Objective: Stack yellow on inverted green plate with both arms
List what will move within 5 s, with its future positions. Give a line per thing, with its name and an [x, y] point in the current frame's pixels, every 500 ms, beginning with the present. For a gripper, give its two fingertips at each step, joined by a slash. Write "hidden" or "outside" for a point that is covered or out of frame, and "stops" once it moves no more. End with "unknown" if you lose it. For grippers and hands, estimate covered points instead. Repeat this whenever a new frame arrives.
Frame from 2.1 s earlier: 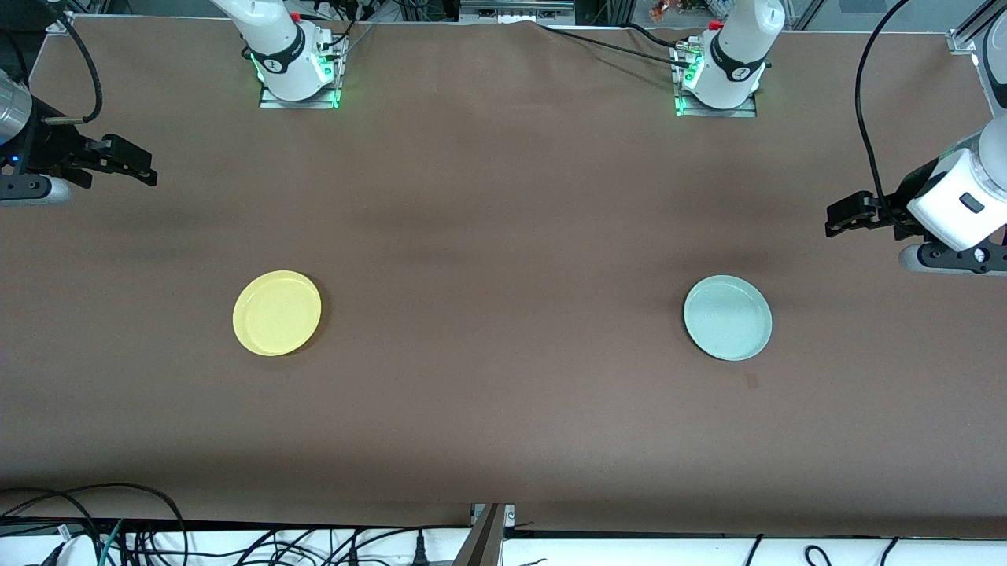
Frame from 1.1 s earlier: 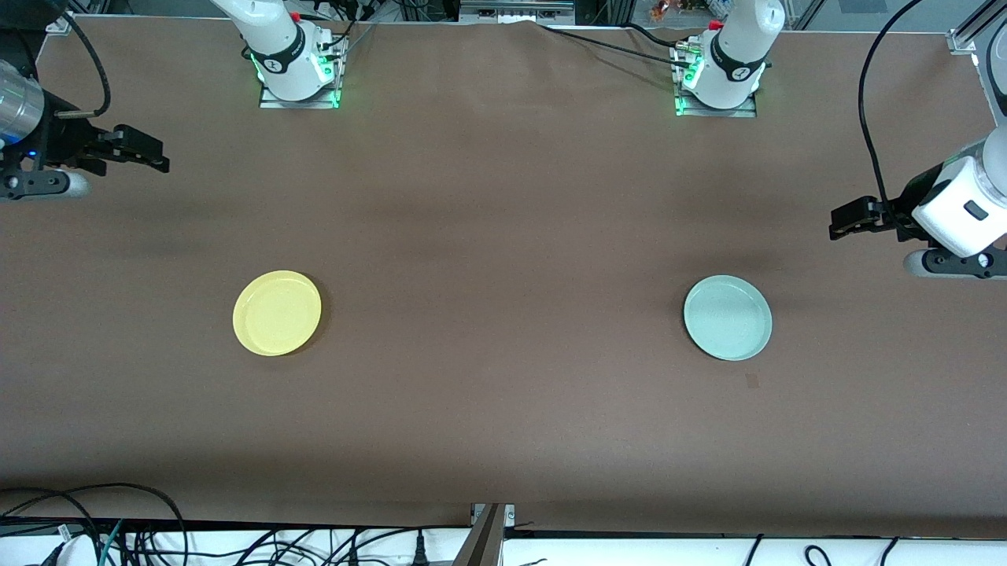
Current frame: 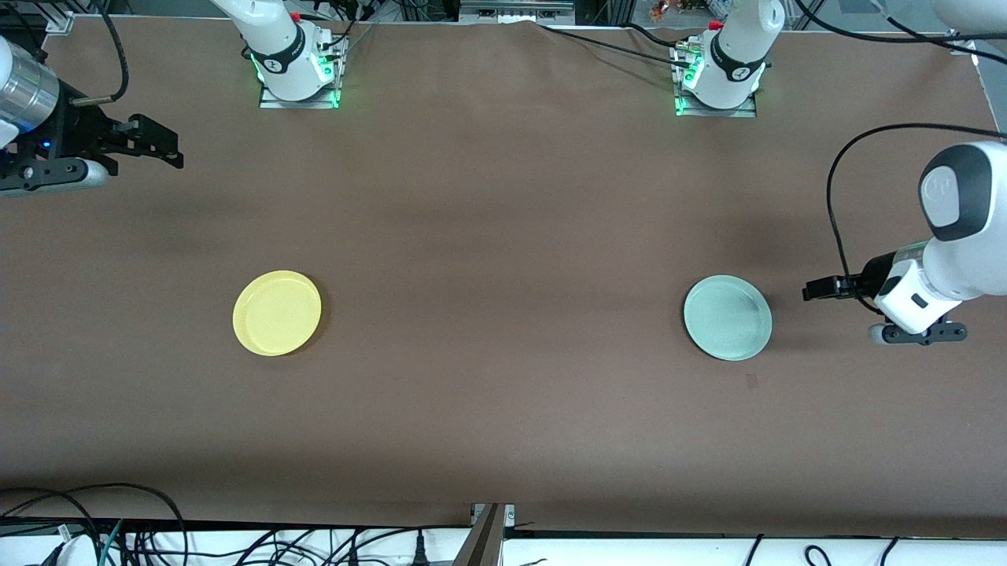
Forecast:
green plate: [728, 318] [728, 318] [728, 318] [728, 318] [728, 318] [728, 318] [728, 318] [728, 317] [726, 315] [730, 328] [718, 342]
robot's left gripper: [806, 294]/[854, 292] [784, 303]/[825, 304] [774, 308]/[808, 310] [765, 313]/[798, 317] [757, 311]/[788, 315] [753, 310]/[782, 316] [752, 312]/[779, 319] [758, 317]/[767, 320] [762, 320]/[763, 320] [769, 332]/[770, 332] [762, 356]/[763, 357]
robot's right gripper: [119, 169]/[178, 162] [94, 200]/[155, 195] [88, 199]/[150, 196] [55, 195]/[117, 198] [13, 189]/[76, 197] [11, 188]/[72, 199] [14, 187]/[71, 202] [16, 187]/[74, 203] [17, 188]/[75, 204] [21, 189]/[79, 204] [48, 202]/[107, 212]

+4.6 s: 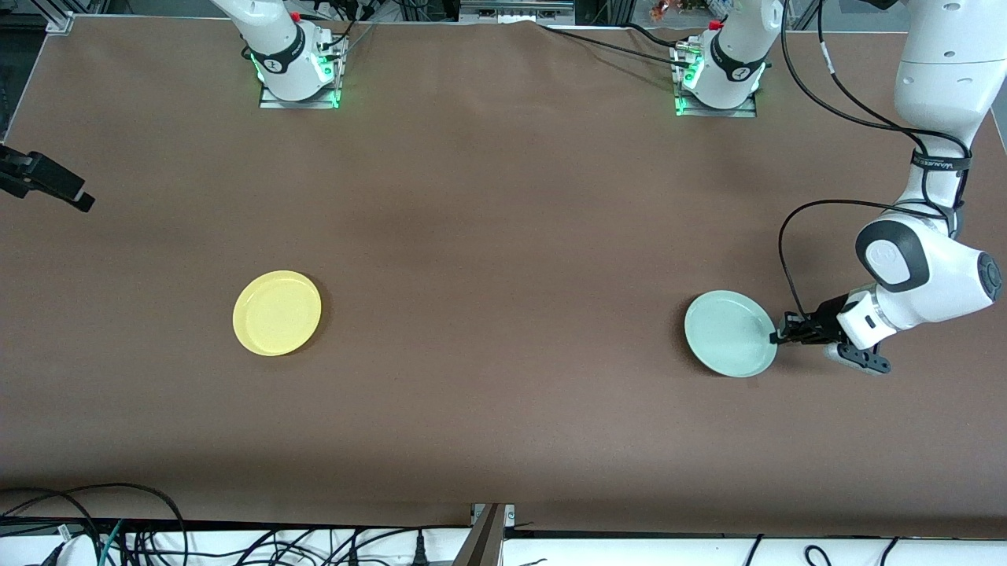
green plate: [732, 333] [713, 346] [682, 354] [662, 364] [639, 368] [610, 363] [581, 347] [569, 333] [561, 329] [552, 324] [546, 316]
robot's left gripper: [771, 341]/[772, 341] [758, 360]/[759, 360] [731, 381]/[732, 382] [701, 387]/[702, 388] [662, 386]/[663, 387] [635, 381]/[635, 382] [593, 356]/[594, 356] [577, 329]/[578, 330] [570, 323]/[570, 324] [560, 318]/[561, 318] [551, 305]/[551, 305]
robot's right gripper: [28, 192]/[87, 205] [54, 204]/[113, 213] [66, 205]/[125, 212] [69, 202]/[127, 210] stops

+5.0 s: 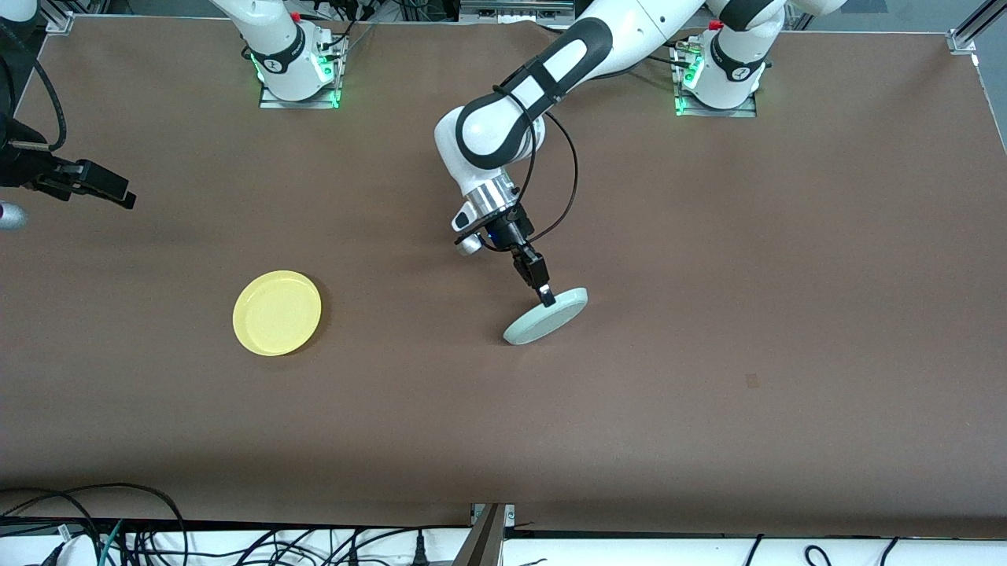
yellow plate: [277, 313] [277, 313] [277, 313] [277, 313] [277, 313] [277, 313] [277, 313] [277, 313] [277, 313] [279, 318] [320, 325]
robot's left gripper: [551, 305]/[551, 305] [533, 288]/[534, 288] [511, 263]/[518, 264] [491, 247]/[517, 250] [513, 262]/[547, 269] [577, 277]/[625, 294] [689, 289]/[751, 303] [788, 277]/[851, 281] [836, 266]/[898, 265] [835, 265]/[896, 264] [842, 257]/[903, 255]
robot's right gripper: [71, 195]/[129, 202] [71, 194]/[129, 202] [69, 194]/[128, 202] [69, 194]/[128, 202] [69, 195]/[126, 204] [92, 219]/[144, 227] [165, 275]/[210, 279] [213, 289]/[247, 294] [228, 295]/[251, 300] [242, 301]/[243, 301] [256, 311]/[257, 311]

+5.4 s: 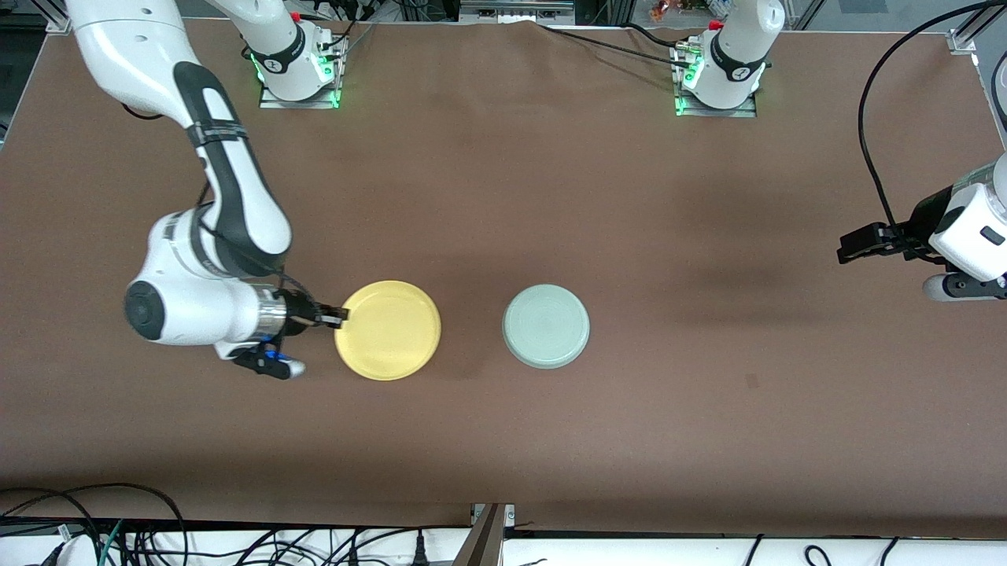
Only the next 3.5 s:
yellow plate: [387, 330] [487, 326] [537, 323] [546, 330] stops
robot's right gripper: [345, 314]/[346, 314] [452, 311]/[453, 311] [504, 307]/[505, 307] [509, 309]/[514, 311] [464, 315]/[497, 323] [343, 301]/[392, 312] [188, 254]/[246, 252] [124, 225]/[188, 223]

